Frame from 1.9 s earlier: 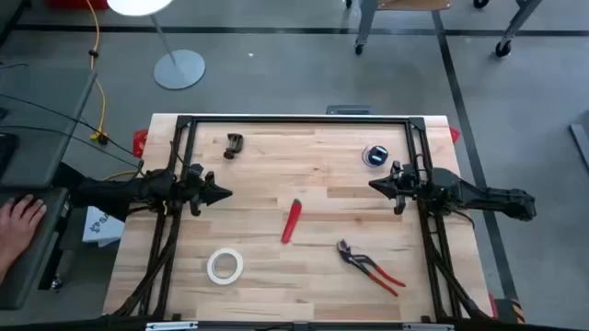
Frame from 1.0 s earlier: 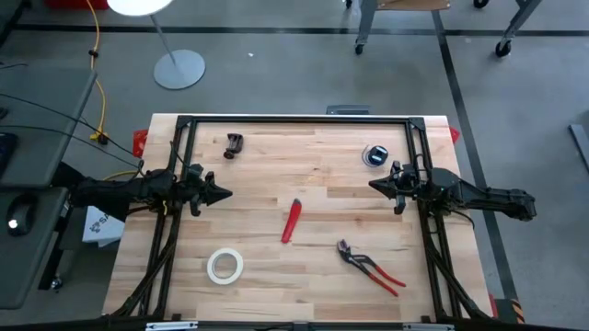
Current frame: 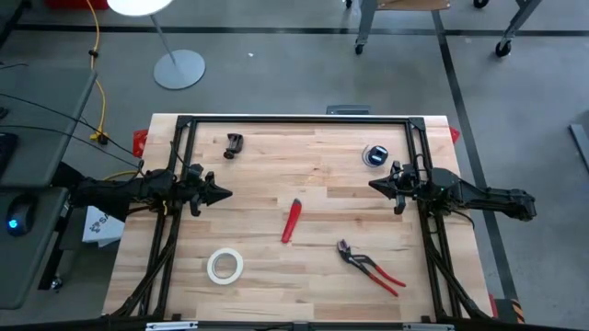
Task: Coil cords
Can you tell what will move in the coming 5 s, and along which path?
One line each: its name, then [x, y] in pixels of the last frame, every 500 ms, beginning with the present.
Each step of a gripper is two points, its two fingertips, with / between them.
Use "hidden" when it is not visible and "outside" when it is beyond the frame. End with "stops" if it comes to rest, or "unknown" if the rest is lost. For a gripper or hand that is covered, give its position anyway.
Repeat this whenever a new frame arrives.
robot's left gripper: [232, 195]/[232, 195] [232, 195]/[232, 195] [232, 195]/[232, 195] [232, 195]/[232, 195] [232, 195]/[232, 195] [232, 195]/[232, 195] [232, 195]/[232, 195] [232, 191]/[232, 191] [221, 167]/[221, 167] [258, 177]/[258, 177] [273, 176]/[273, 177]

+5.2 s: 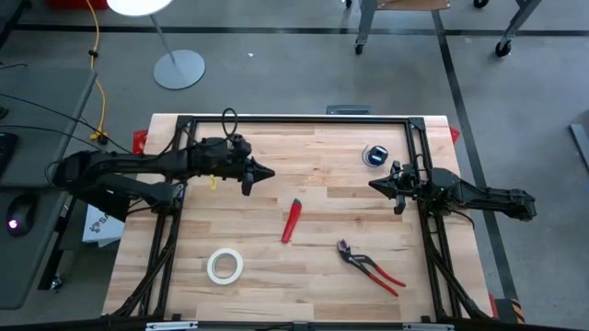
robot's left gripper: [274, 173]/[274, 175] [269, 174]/[270, 179] [276, 166]/[277, 176] [274, 146]/[277, 155] [274, 145]/[277, 153] [274, 145]/[276, 150] [275, 146]/[275, 146] [277, 133]/[277, 133] [279, 117]/[279, 117] [280, 129]/[280, 129] [279, 136]/[279, 136]
robot's right gripper: [368, 183]/[368, 183] [368, 183]/[368, 183] [368, 183]/[368, 183] [368, 183]/[368, 183] [368, 183]/[368, 183] [368, 183]/[368, 183] [368, 183]/[368, 183] [368, 183]/[368, 183] [422, 133]/[422, 133] [381, 113]/[381, 113] [365, 131]/[365, 131]

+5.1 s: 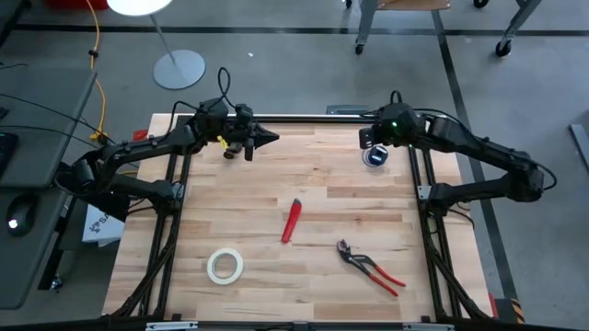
spool of blue wire: [375, 156] [375, 156] [375, 156] [373, 155] [370, 154] [369, 153] [363, 140] [352, 107] [337, 96] [318, 93] [307, 83]
robot's left gripper: [278, 138]/[278, 138] [276, 139]/[276, 139] [275, 136]/[275, 136] [275, 134]/[275, 134] [275, 134]/[275, 134] [275, 134]/[275, 134] [273, 104]/[273, 104] [274, 92]/[276, 97] [281, 85]/[286, 96] [291, 92]/[297, 105] [291, 92]/[298, 105]
robot's right gripper: [367, 132]/[367, 132] [372, 136]/[380, 134] [379, 144]/[389, 140] [376, 157]/[385, 153] [374, 151]/[382, 146] [372, 153]/[380, 148] [373, 141]/[376, 140] [358, 105]/[360, 104] [342, 93]/[344, 91] [318, 96]/[321, 93] [313, 80]/[316, 77]

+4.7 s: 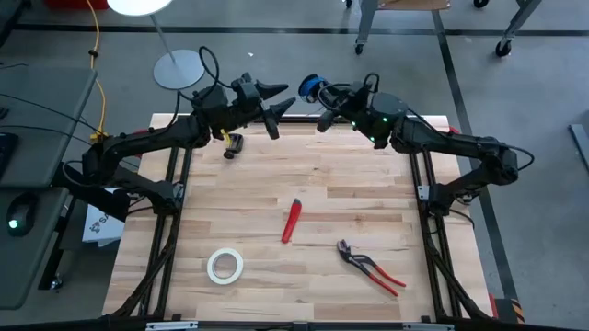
spool of blue wire: [312, 88] [303, 78] [300, 79] [300, 79] [301, 78] [303, 75] [303, 76] [301, 76] [286, 92] [283, 121] [283, 126]
robot's left gripper: [288, 87]/[295, 100] [287, 87]/[295, 100] [289, 87]/[298, 100] [292, 85]/[300, 95] [292, 84]/[299, 93] [297, 82]/[304, 90] [302, 88]/[302, 89] [300, 86]/[300, 86] [278, 97]/[278, 97] [273, 129]/[273, 129] [272, 130]/[272, 130]
robot's right gripper: [318, 87]/[321, 84] [309, 77]/[313, 74] [305, 79]/[309, 76] [306, 79]/[309, 76] [306, 78]/[309, 76] [307, 77]/[310, 75] [306, 78]/[310, 75] [303, 81]/[311, 75] [308, 97]/[316, 88] [309, 133]/[312, 122] [302, 134]/[305, 123]

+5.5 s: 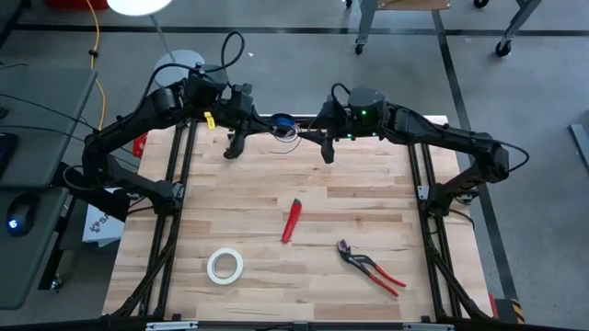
spool of blue wire: [283, 126] [281, 129] [282, 125] [285, 122] [283, 126] [279, 132] [295, 168] [337, 209] stops
robot's left gripper: [272, 129]/[272, 129] [271, 131]/[271, 131] [271, 129]/[271, 129] [273, 126]/[273, 126] [274, 124]/[274, 124] [270, 130]/[270, 130] [262, 130]/[262, 137] [267, 151]/[267, 159] [283, 155]/[283, 163] [311, 146]/[311, 152] [334, 159]/[333, 166]
robot's right gripper: [298, 133]/[299, 127] [300, 128]/[300, 128] [303, 130]/[304, 129] [304, 132]/[306, 125] [303, 134]/[305, 127] [305, 130]/[305, 130] [316, 124]/[316, 124] [321, 120]/[321, 120] [339, 112]/[339, 112] [360, 101]/[360, 101] [360, 106]/[360, 106]

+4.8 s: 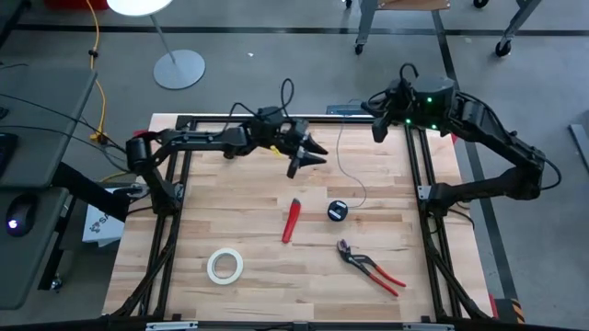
spool of blue wire: [338, 211] [338, 211] [338, 211] [338, 211] [338, 210] [337, 206] [334, 198] [330, 189] [318, 171] [314, 162] [309, 165]
robot's left gripper: [327, 154]/[325, 161] [334, 170]/[333, 177] [343, 184]/[343, 190] [356, 192]/[357, 199] [357, 186]/[358, 193] [358, 192]/[359, 198] [353, 187]/[353, 187] [337, 176]/[337, 176] [328, 156]/[328, 156] [325, 153]/[325, 153] [322, 152]/[322, 152]
robot's right gripper: [361, 106]/[361, 106] [358, 98]/[358, 98] [358, 89]/[358, 89] [352, 87]/[352, 87] [347, 86]/[347, 86] [347, 84]/[347, 84] [351, 83]/[351, 83] [370, 88]/[370, 88] [380, 123]/[380, 123] [369, 165]/[372, 162] [350, 178]/[354, 173]

